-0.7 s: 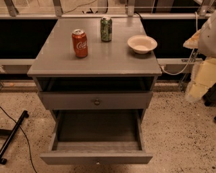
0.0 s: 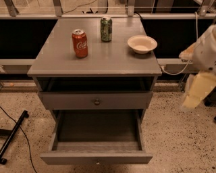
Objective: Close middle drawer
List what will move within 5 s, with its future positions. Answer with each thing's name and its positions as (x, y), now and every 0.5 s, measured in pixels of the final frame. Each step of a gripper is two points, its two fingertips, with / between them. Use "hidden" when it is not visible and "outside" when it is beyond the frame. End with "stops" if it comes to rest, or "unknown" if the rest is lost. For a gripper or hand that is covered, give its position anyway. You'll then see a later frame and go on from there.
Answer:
gray wooden drawer with knob: (98, 136) (98, 136) (98, 136) (98, 136) (98, 136) (98, 136) (98, 136) (98, 136) (98, 136) (98, 134) (98, 129)
robot gripper: (180, 56)/(184, 110) (169, 79)/(170, 129) (159, 102)/(156, 147) (151, 122)/(147, 161) (149, 132)/(148, 166) (143, 144)/(143, 169) (137, 155)/(138, 172) (134, 162)/(134, 171) (130, 164)/(131, 170) (126, 162)/(127, 166) (120, 156)/(121, 159)

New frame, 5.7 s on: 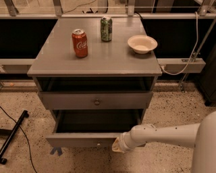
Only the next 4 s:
gray wooden drawer with knob: (99, 122) (99, 116) (99, 116) (99, 114) (99, 112) (99, 109) (99, 107) stops
robot gripper: (113, 147)/(113, 150) (111, 139)/(111, 142) (111, 140)/(112, 142) (110, 136)/(110, 139) (108, 132)/(109, 135) (106, 129)/(107, 131) (105, 127)/(105, 129) (104, 126)/(105, 129) (110, 131)/(111, 134)

